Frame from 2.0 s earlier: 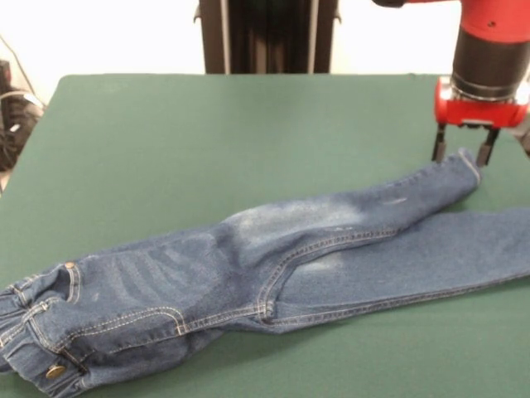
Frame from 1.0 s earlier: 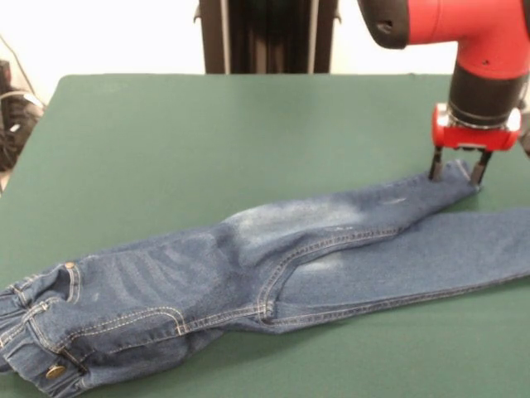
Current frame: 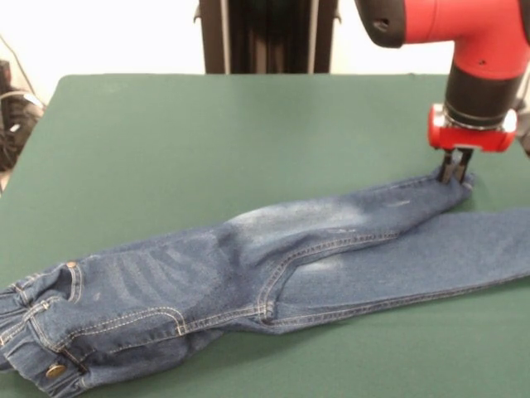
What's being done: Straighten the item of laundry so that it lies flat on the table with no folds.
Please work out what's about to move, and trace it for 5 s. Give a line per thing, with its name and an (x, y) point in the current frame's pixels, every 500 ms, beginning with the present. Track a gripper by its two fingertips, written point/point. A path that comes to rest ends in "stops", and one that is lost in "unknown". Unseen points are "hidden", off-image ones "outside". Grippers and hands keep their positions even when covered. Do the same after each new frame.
blue denim jeans: (263, 270) (263, 270) (264, 269) (264, 267) (264, 266) (264, 265) (264, 263) (264, 262) stops
gripper: (452, 184)/(452, 184) (452, 183)/(452, 183) (457, 178)/(457, 178) (455, 163)/(455, 163) (453, 161)/(453, 161) (449, 160)/(449, 160) (429, 149)/(429, 149) (414, 143)/(414, 143) (409, 142)/(409, 142) (402, 134)/(402, 134) (393, 123)/(393, 123)

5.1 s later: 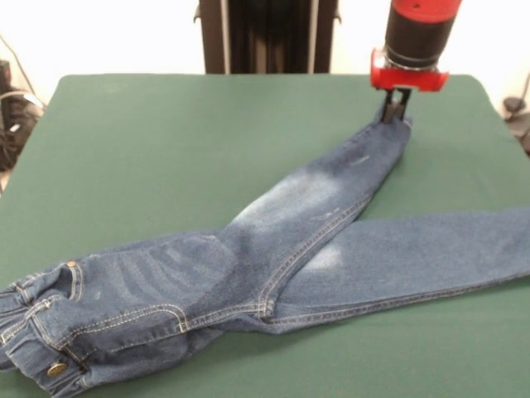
blue denim jeans: (263, 258) (264, 258) (264, 257) (264, 256) (266, 251) (268, 243) (271, 236) (274, 228) (278, 221) stops
gripper: (392, 122)/(392, 122) (395, 122)/(395, 122) (397, 122)/(397, 122) (398, 121)/(398, 121) (394, 117)/(394, 117) (391, 109)/(391, 109) (389, 103)/(389, 103) (388, 97)/(388, 97) (388, 89)/(388, 89) (400, 81)/(377, 83) (396, 79)/(373, 81)

